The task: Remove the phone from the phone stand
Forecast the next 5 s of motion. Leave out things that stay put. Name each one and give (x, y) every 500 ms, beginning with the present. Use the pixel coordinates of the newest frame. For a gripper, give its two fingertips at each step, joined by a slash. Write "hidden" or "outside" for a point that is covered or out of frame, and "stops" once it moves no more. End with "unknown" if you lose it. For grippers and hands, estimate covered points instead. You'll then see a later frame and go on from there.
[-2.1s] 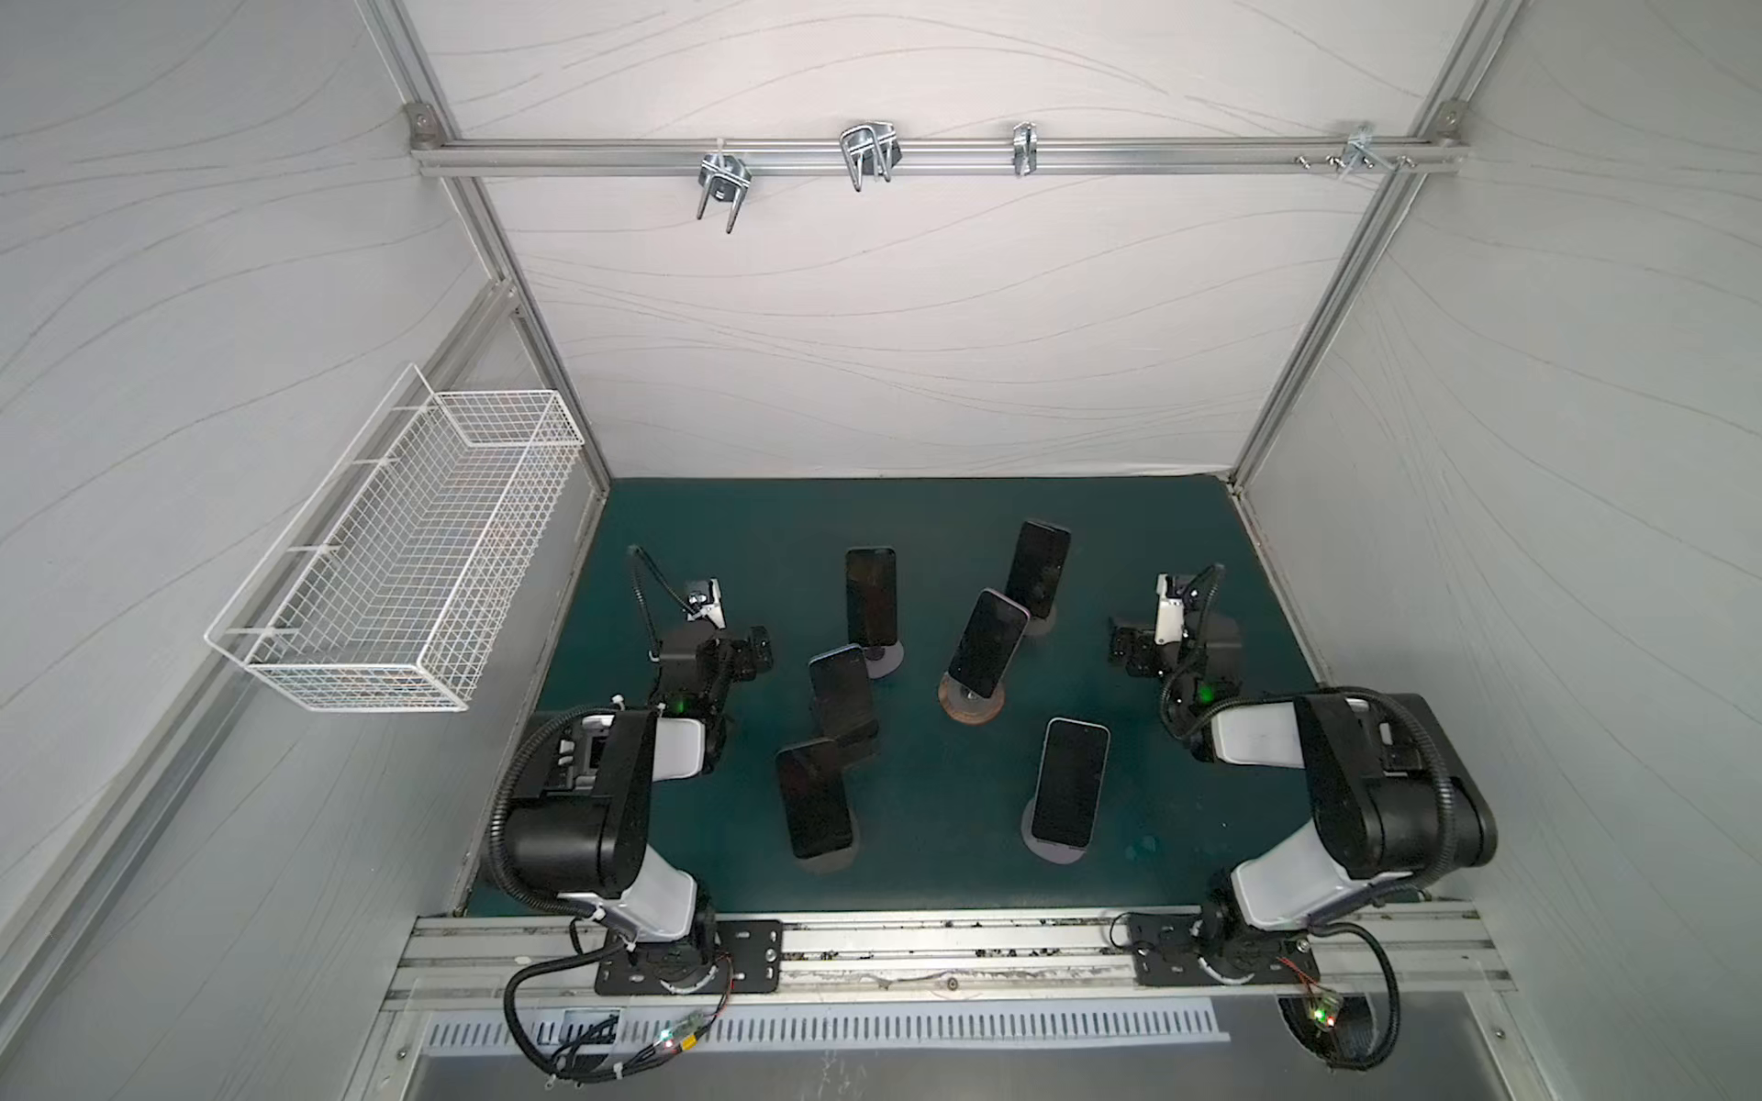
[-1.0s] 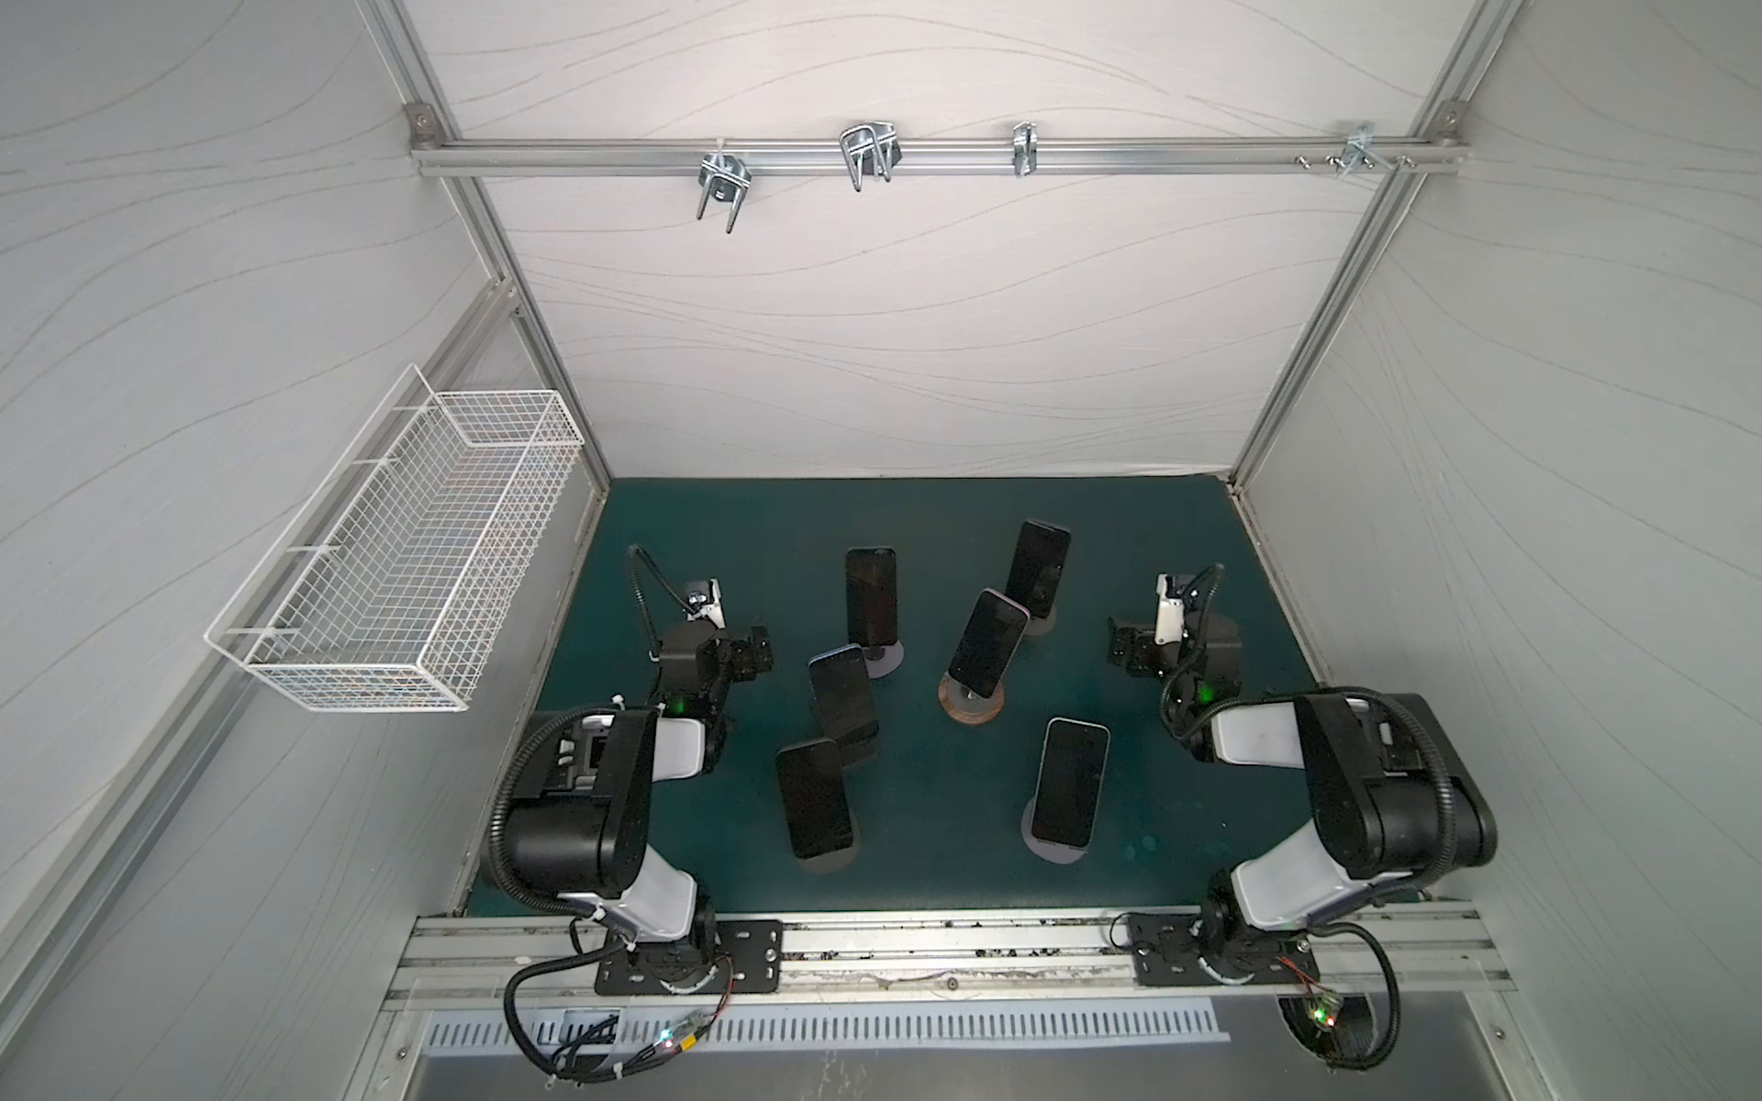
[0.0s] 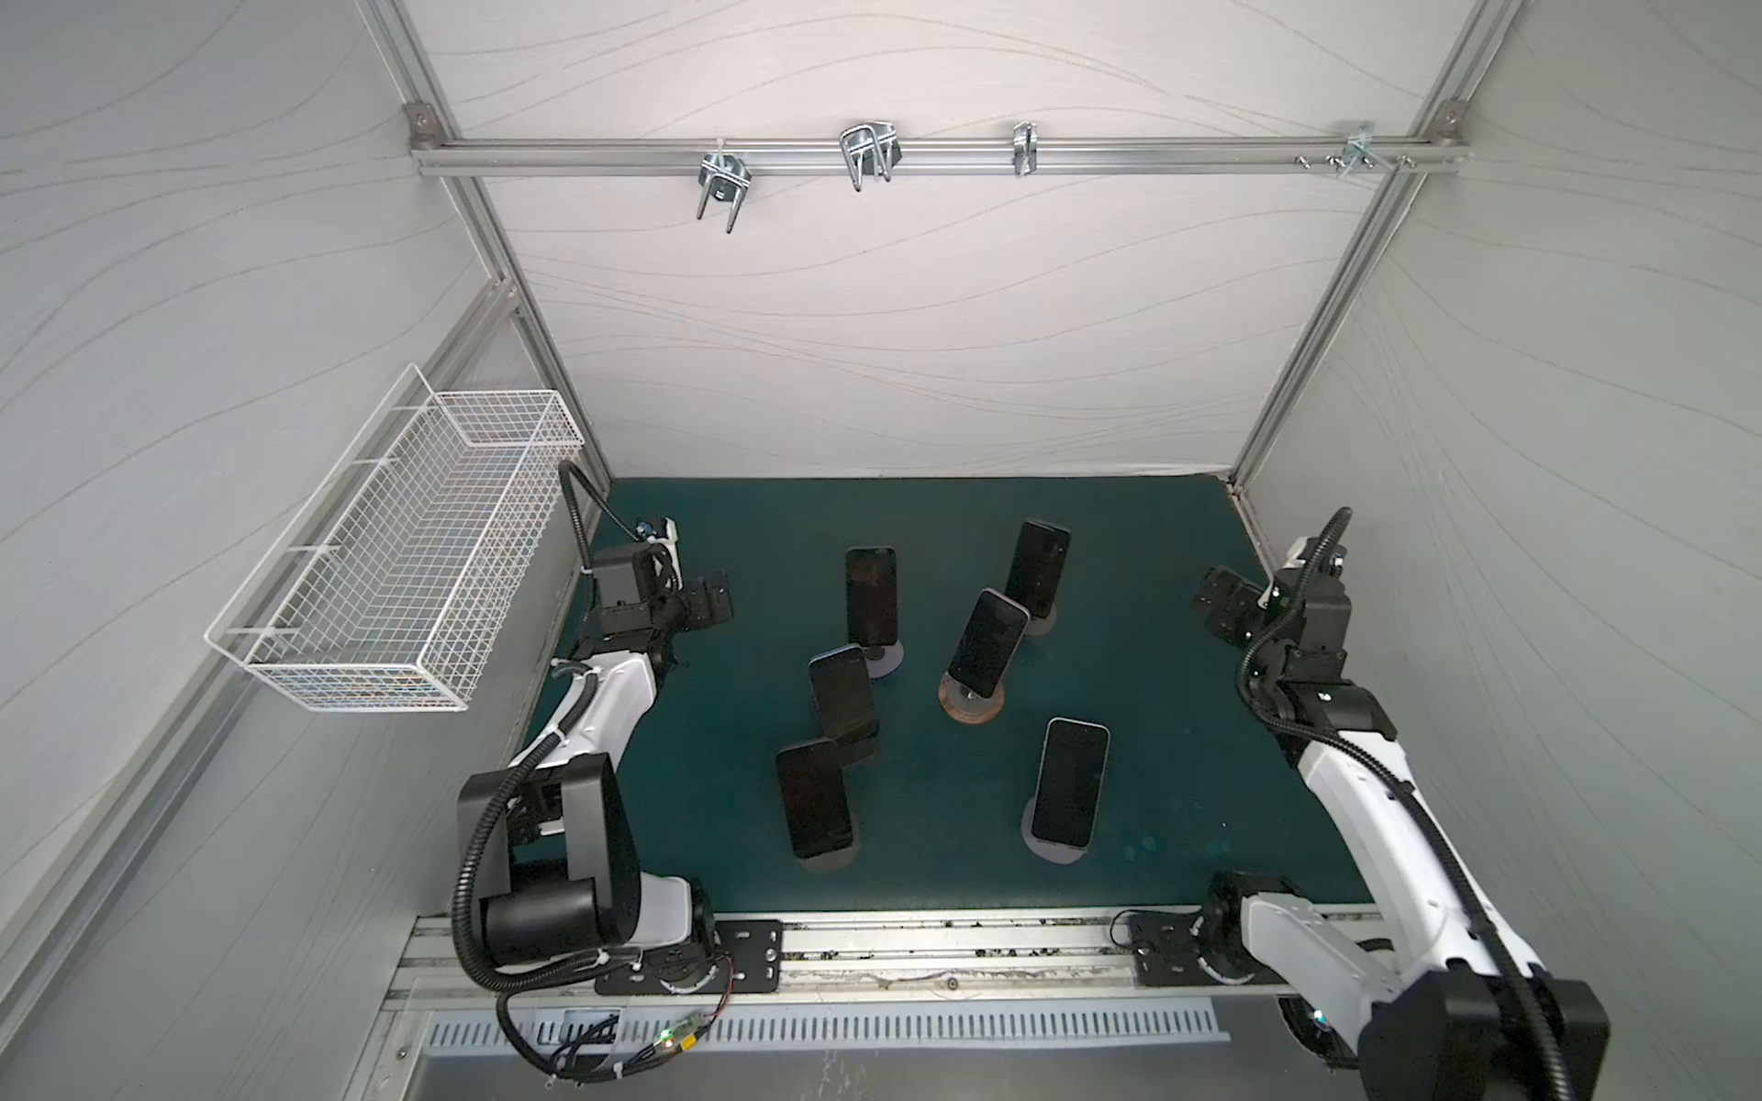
left gripper: (724, 584)/(730, 614) (720, 601)/(724, 635) (721, 615)/(723, 650) stops
right gripper: (1195, 606)/(1211, 573) (1091, 586)/(1104, 549) (988, 581)/(997, 542) (899, 591)/(912, 555) (844, 599)/(885, 570) (831, 602)/(889, 585) (830, 601)/(896, 592) (835, 603)/(898, 596) (841, 603)/(898, 597) (842, 601)/(897, 595) (839, 586)/(895, 581)

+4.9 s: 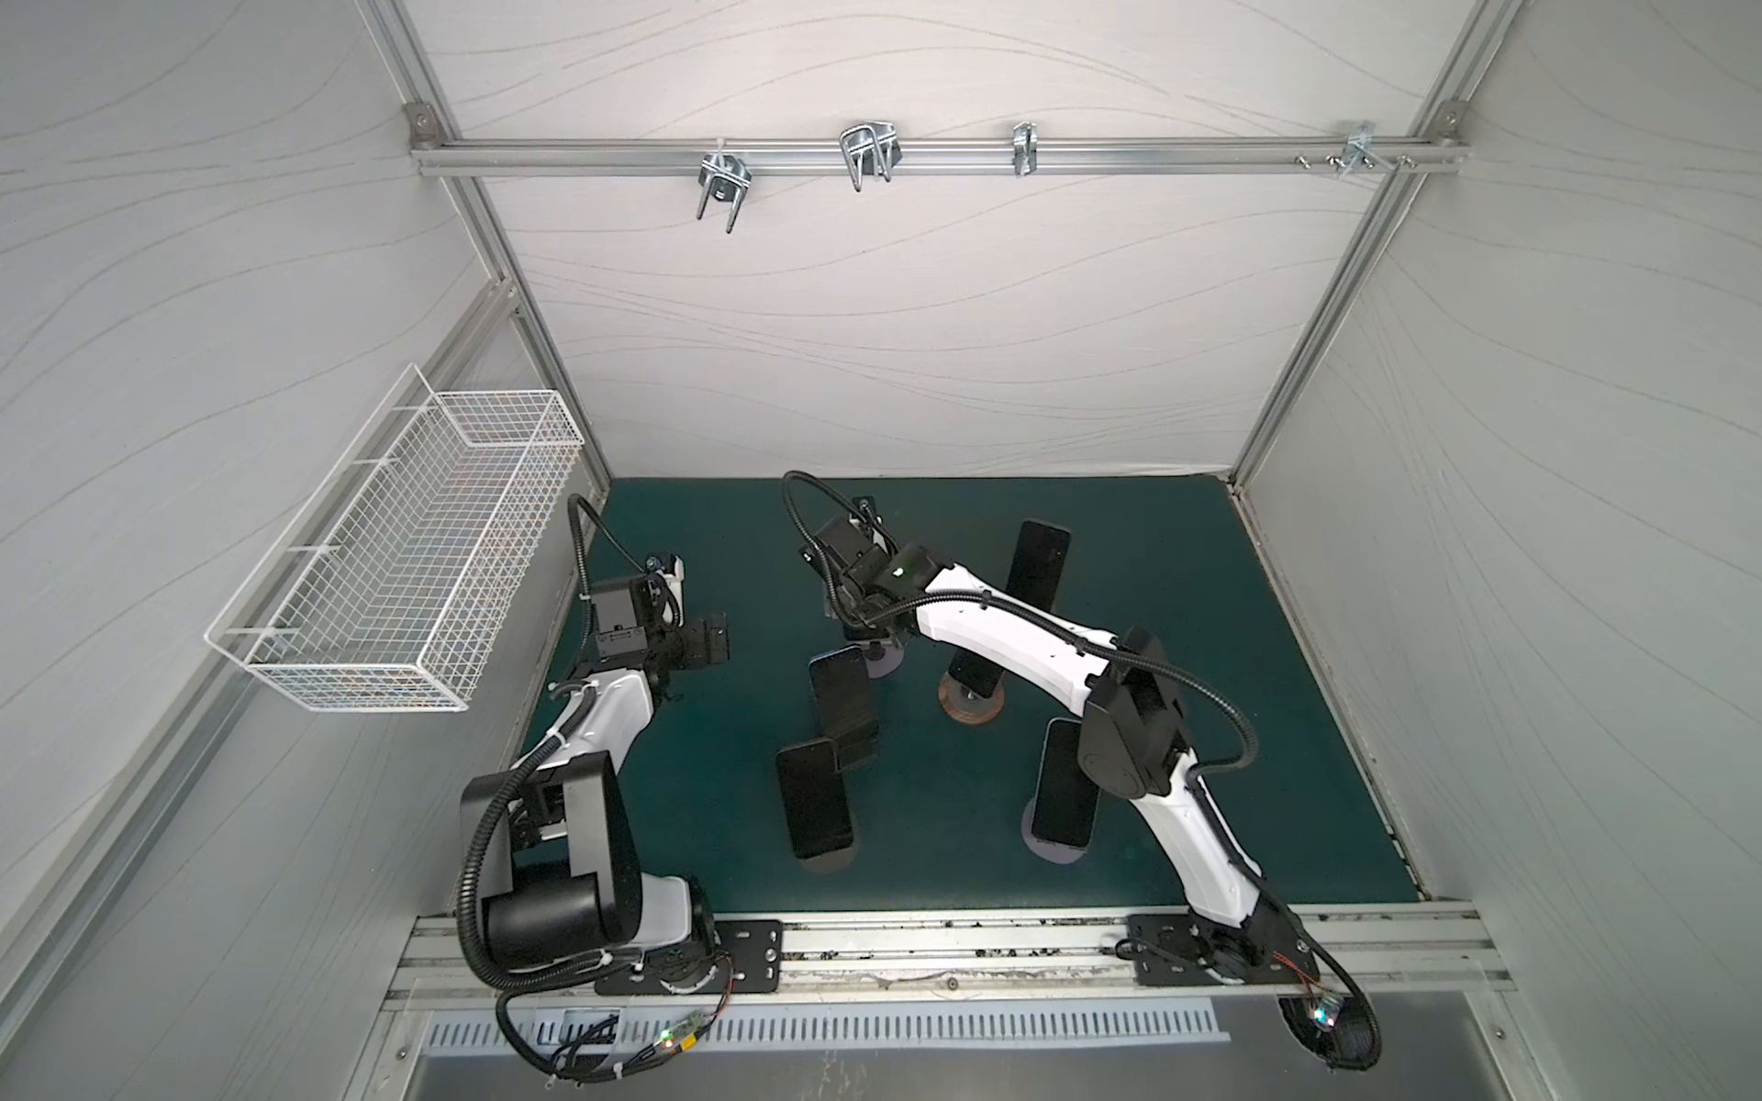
black phone: (867, 592) (867, 562) (978, 545) (1104, 557) (1115, 624) (1110, 682) (1112, 704) stops
right gripper: (840, 595)/(895, 589) (837, 564)/(895, 559) (948, 543)/(1008, 542) (1076, 547)/(1134, 552) (1088, 606)/(1145, 610) (1082, 659)/(1140, 662) (1082, 677)/(1140, 679) (1081, 685)/(1141, 685) (1078, 680)/(1142, 681) (1077, 671)/(1140, 673) (1105, 651)/(1127, 623)

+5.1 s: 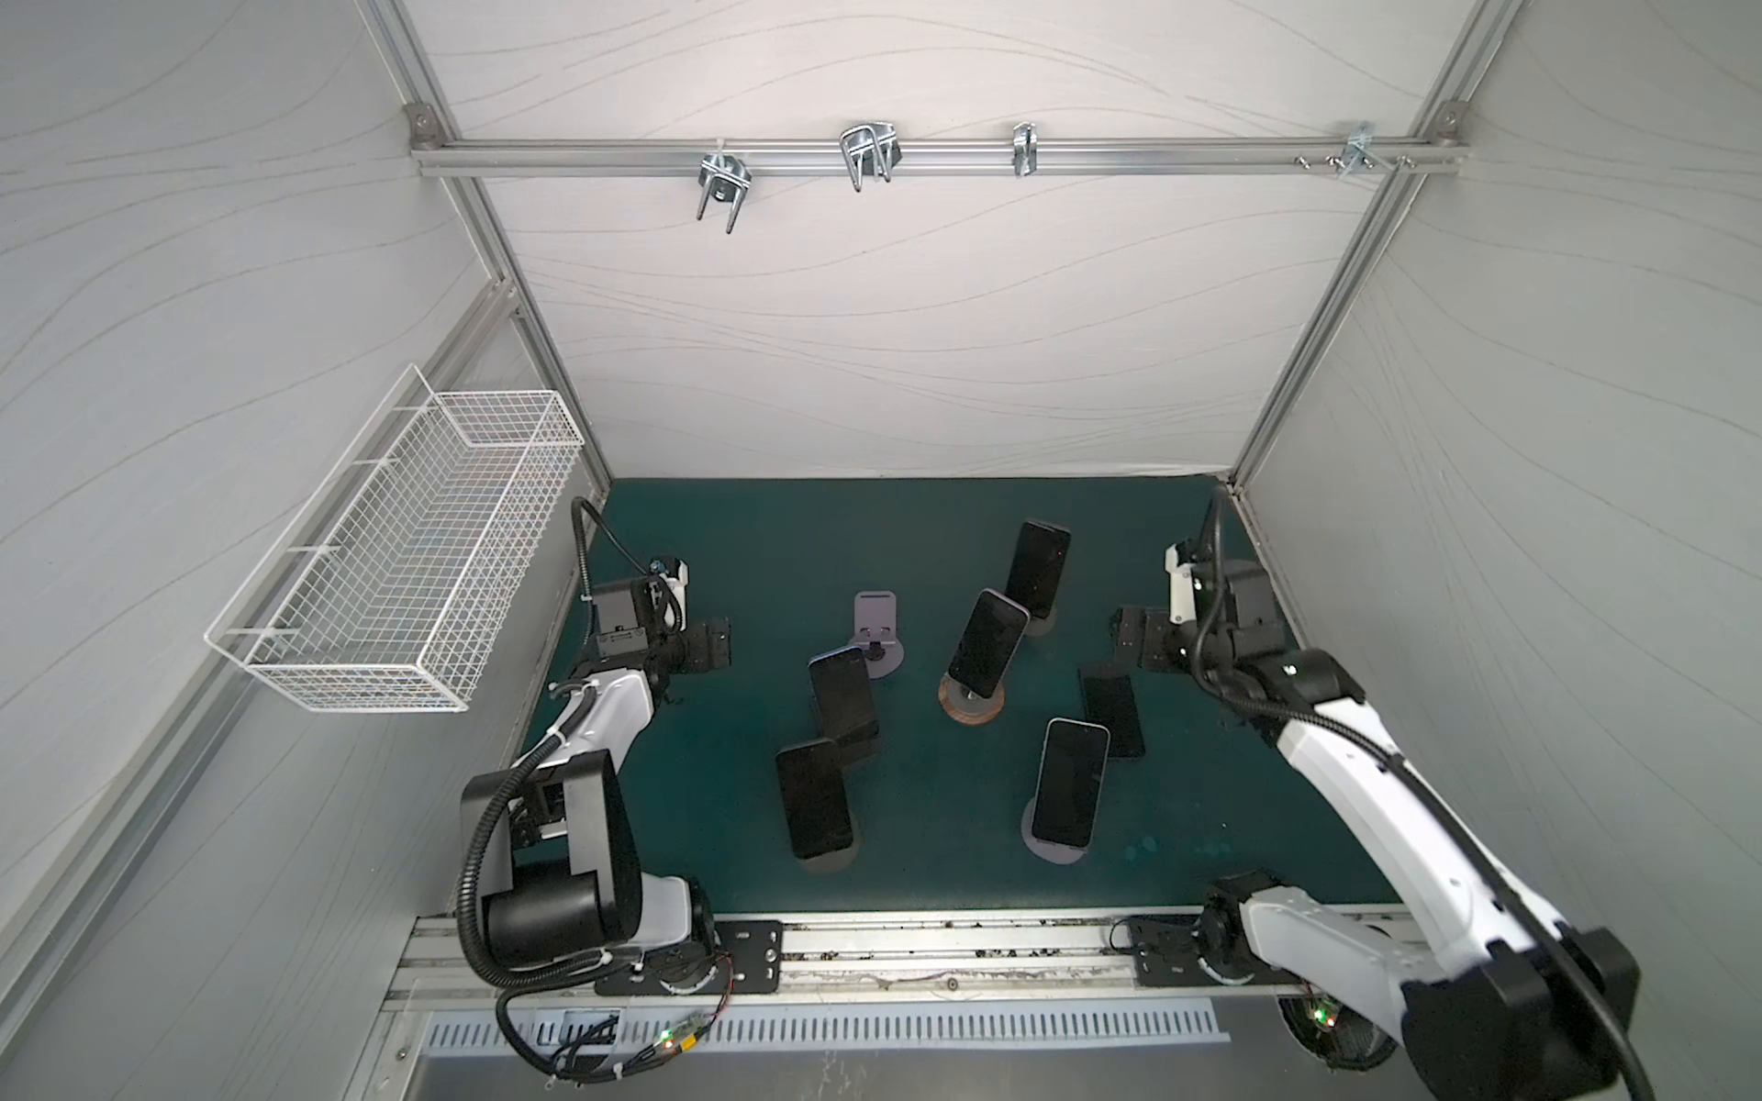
purple phone stand: (876, 633) (876, 633) (876, 633) (876, 633) (876, 633) (876, 633) (876, 633) (876, 633) (873, 629) (830, 568) (770, 496)
left gripper: (727, 625)/(730, 661) (727, 628)/(730, 661) (732, 616)/(732, 649) (763, 553)/(741, 589) (837, 586)/(810, 608) (873, 603)/(851, 619) (873, 602)/(859, 617) (874, 594)/(861, 608) (872, 592)/(862, 603) (826, 530)/(820, 545) (765, 460)/(763, 480)
right gripper: (1112, 647)/(1123, 611) (1101, 710)/(1110, 669) (1090, 699)/(1101, 658) stops

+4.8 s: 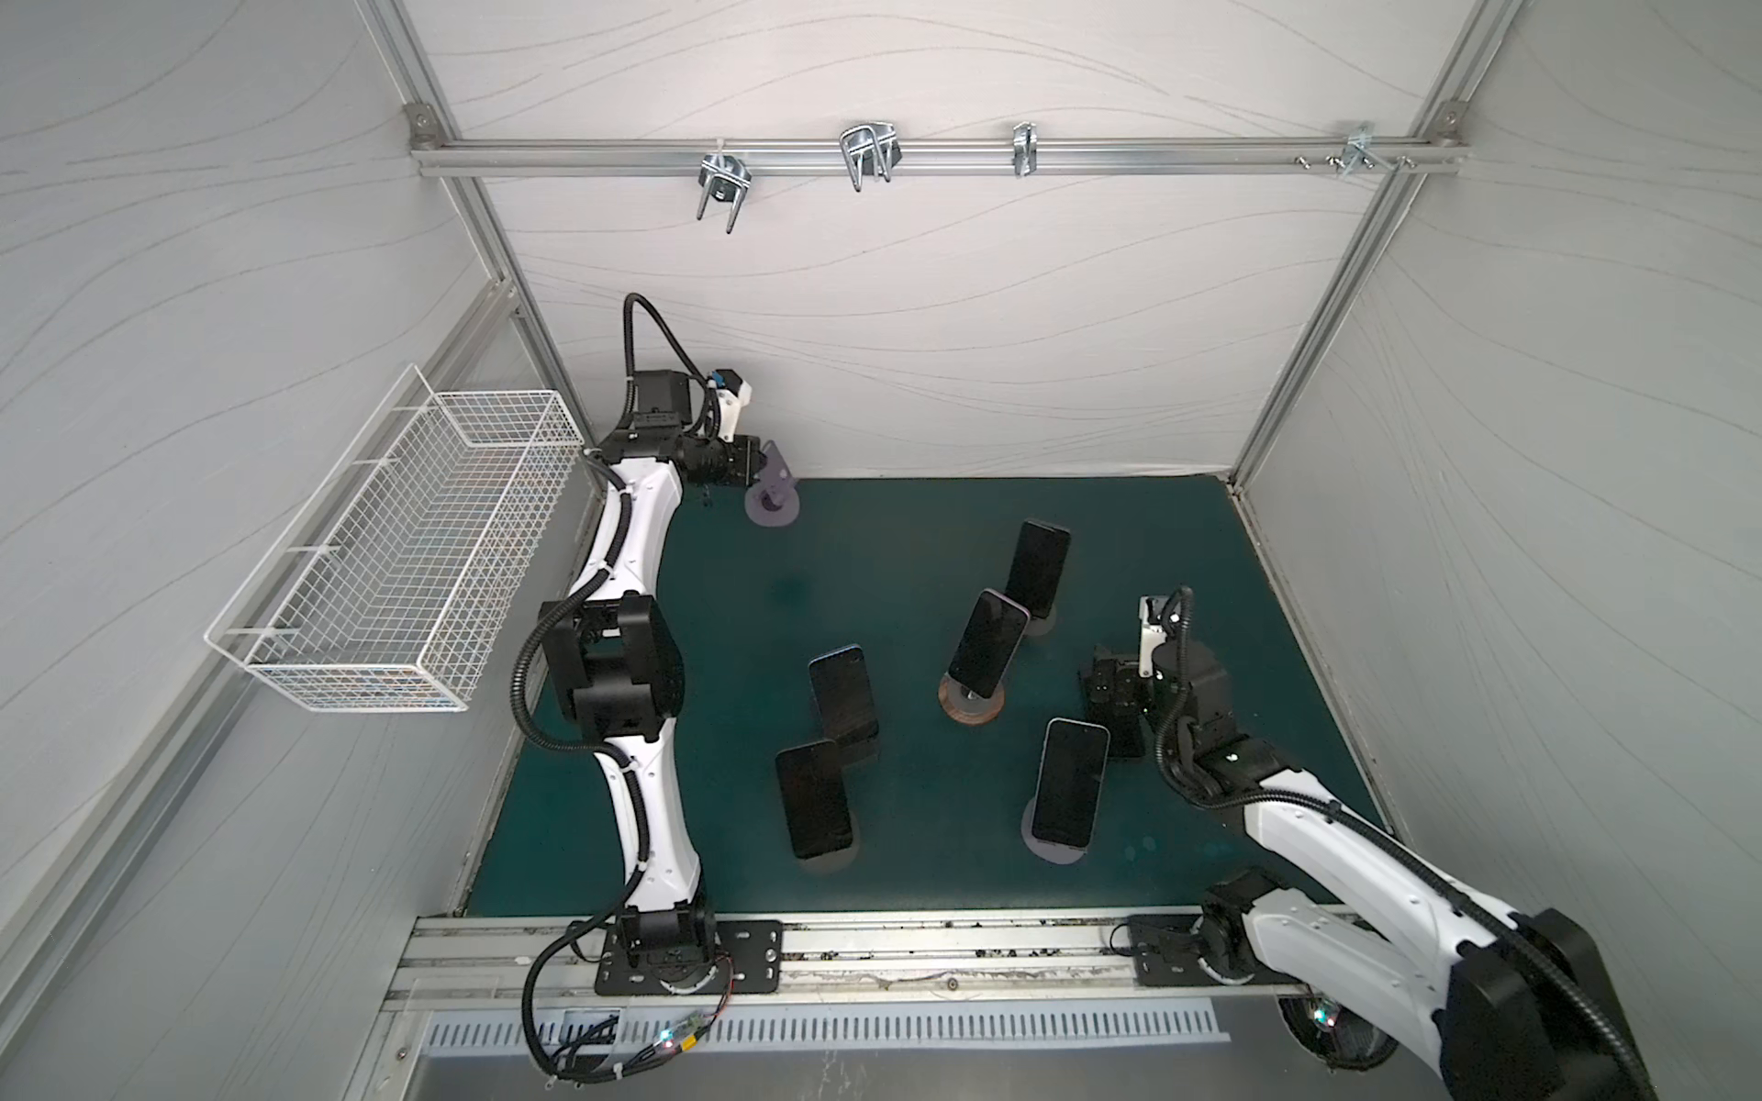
left gripper: (765, 451)/(763, 471) (765, 473)/(763, 493) (760, 476)/(757, 495) (749, 473)/(746, 504) (745, 501)/(742, 534) (743, 568)/(740, 602) (754, 656)/(749, 695) (752, 647)/(749, 686) stops
right gripper: (1085, 699)/(1096, 658) (1085, 699)/(1096, 658) (1085, 699)/(1096, 658) (1085, 699)/(1096, 658) (1089, 699)/(1100, 658) (1092, 699)/(1104, 658) (1090, 698)/(1101, 657) (1090, 691)/(1101, 650) (1076, 617)/(1088, 575) (1025, 621)/(1070, 618) (975, 625)/(1052, 661)

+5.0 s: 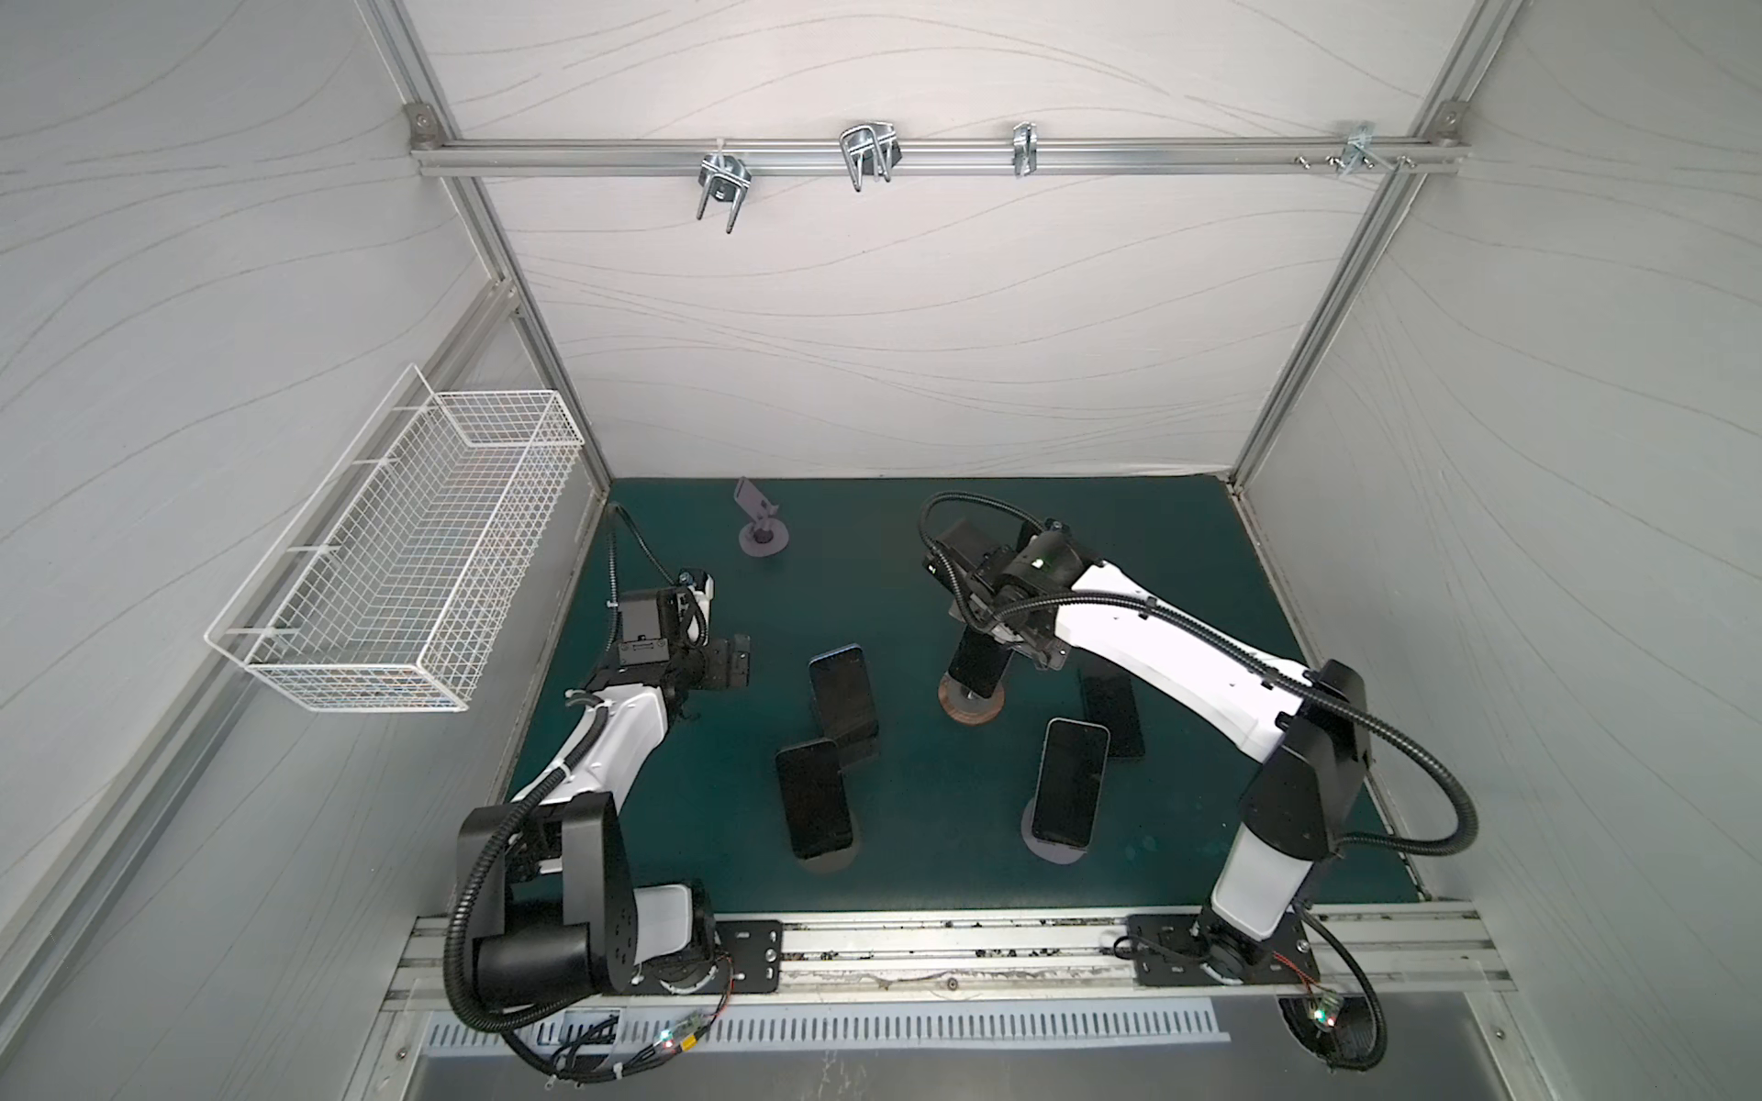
black phone with silver edge: (988, 641) (988, 641) (988, 641) (988, 641) (990, 640) (999, 636) (1008, 631) (1032, 646) (1060, 667) (1077, 686) (1060, 700)
right gripper: (975, 625)/(1052, 661) (961, 632)/(1033, 662) (953, 637)/(1020, 663) (954, 640)/(1016, 664) (960, 643)/(1010, 665) (969, 637)/(1020, 659) (978, 631)/(1030, 653) (1003, 639)/(1058, 657) (1032, 649)/(1090, 662) (1051, 661)/(1111, 669) (1037, 672)/(1094, 679)

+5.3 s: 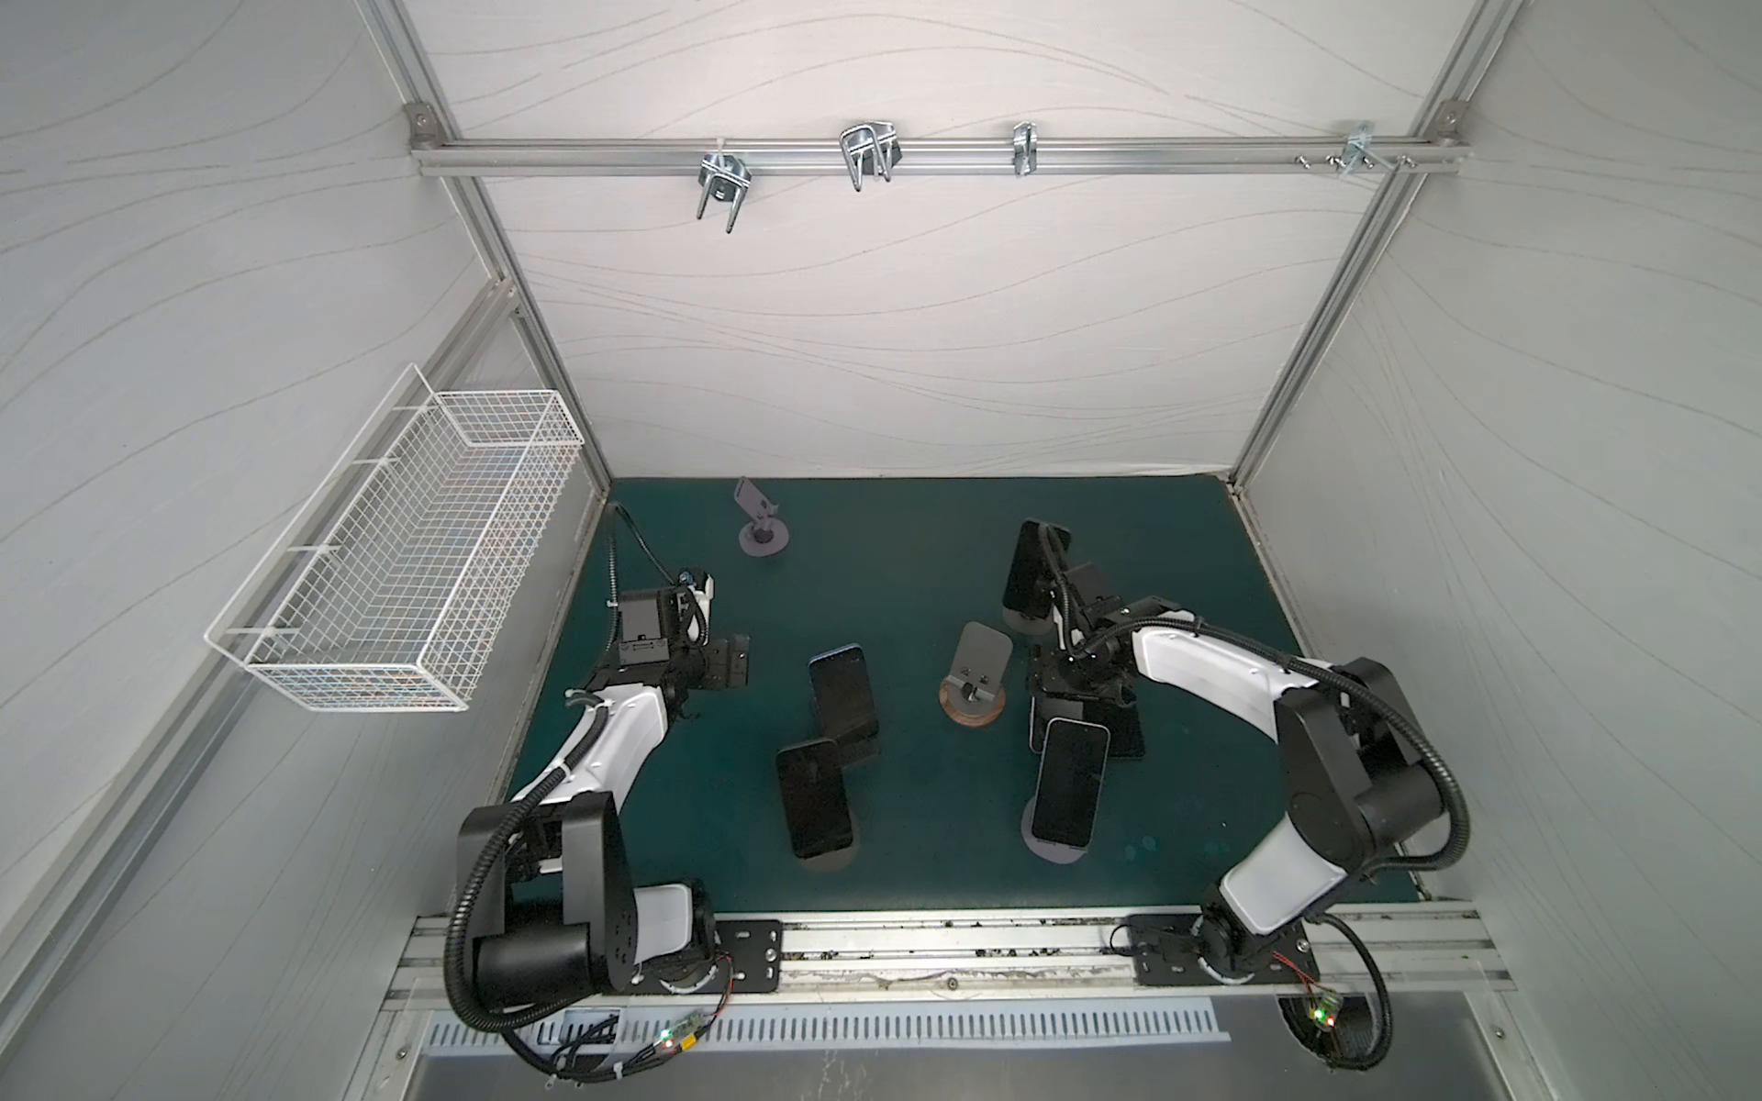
right gripper: (1032, 677)/(1088, 683) (1030, 683)/(1085, 685) (1028, 685)/(1085, 687) (1025, 685)/(1089, 688) (1024, 683)/(1090, 686) (1024, 683)/(1090, 685) (1018, 675)/(1058, 662) (1008, 664)/(1013, 630) (981, 659)/(993, 632) (967, 658)/(980, 638) (969, 661)/(980, 647)

